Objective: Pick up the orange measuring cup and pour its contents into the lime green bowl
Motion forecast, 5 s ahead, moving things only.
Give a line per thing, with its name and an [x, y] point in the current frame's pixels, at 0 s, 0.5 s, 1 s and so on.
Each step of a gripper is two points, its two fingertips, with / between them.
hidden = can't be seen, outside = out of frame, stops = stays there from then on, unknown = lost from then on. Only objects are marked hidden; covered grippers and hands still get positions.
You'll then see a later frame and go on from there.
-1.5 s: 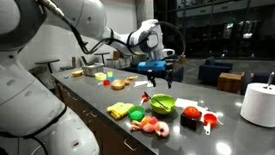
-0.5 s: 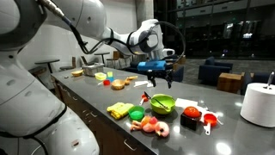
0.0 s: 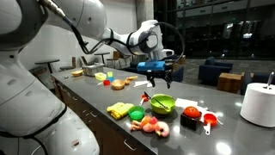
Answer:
gripper: [169, 88]/[155, 87] [153, 88]/[141, 87] [144, 89]/[133, 87] [143, 91]/[134, 89] [144, 95]/[135, 93] [145, 96]/[135, 94] [145, 96]/[136, 94] [145, 100]/[137, 97] [146, 101]/[139, 98] [147, 104]/[139, 100] [147, 104]/[142, 102]

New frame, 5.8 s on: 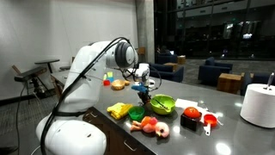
orange measuring cup: [144, 99] [145, 100] [144, 100] [144, 100] [144, 99] [144, 98] [142, 97] [142, 97] [141, 97] [138, 99] [137, 99]
gripper: [145, 103]/[144, 103] [143, 104]/[142, 103] [143, 104]/[141, 103] [143, 102]/[142, 102] [143, 101]/[142, 101] [143, 99]/[141, 99] [141, 99]/[139, 99] [141, 99]/[139, 99] [142, 97]/[141, 97] [144, 92]/[143, 92] [143, 93]/[139, 92]

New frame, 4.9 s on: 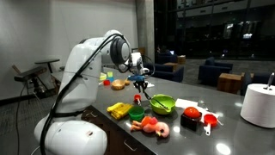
orange measuring cup: [137, 99] [137, 99] [137, 99] [137, 99] [137, 99] [137, 99] [138, 99] [139, 99] [138, 98] [139, 94] [142, 86]
gripper: [144, 92]/[141, 92] [137, 95]/[130, 93] [134, 98]/[124, 96] [137, 98]/[127, 97] [141, 98]/[132, 99] [142, 100]/[133, 100] [143, 101]/[134, 101] [141, 101]/[138, 101] [140, 101]/[138, 101] [140, 98]/[139, 98] [142, 92]/[140, 92]

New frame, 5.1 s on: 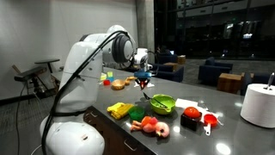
orange measuring cup: [143, 84] [148, 79] [149, 78] [151, 79] [152, 80] [151, 79] [150, 78] [148, 78] [147, 81] stops
gripper: [143, 89]/[141, 89] [147, 82]/[145, 81] [147, 83]/[145, 82] [146, 87]/[144, 86] [146, 89]/[145, 88] [146, 85]/[145, 84] [145, 81]/[144, 80] [145, 81]/[144, 79] [144, 83]/[143, 82] [142, 84]/[141, 83] [143, 82]/[142, 81]

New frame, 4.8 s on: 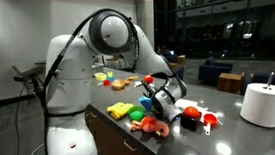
orange measuring cup: [146, 81] [148, 81] [149, 81] [150, 81] [150, 81] [150, 81] [150, 80] hidden [144, 82] [139, 93] [138, 93]
black spoon: [154, 100] [154, 101] [153, 102] [153, 102] [153, 102] [153, 102] [152, 101] [149, 102] [142, 108] stops
gripper: [142, 83]/[141, 82] [144, 82]/[143, 81] [145, 83]/[144, 82] [146, 82]/[145, 81] [146, 83]/[145, 81] [146, 82]/[146, 81] [147, 84]/[146, 83] [143, 83]/[142, 81] [140, 85]/[139, 84] [137, 96]/[136, 95] [137, 98]/[135, 97]

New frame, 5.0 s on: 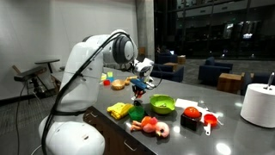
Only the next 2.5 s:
gripper: [137, 98]/[135, 97] [137, 97]/[135, 96] [139, 98]/[135, 96] [142, 96]/[135, 92] [145, 92]/[137, 90] [146, 88]/[137, 86]

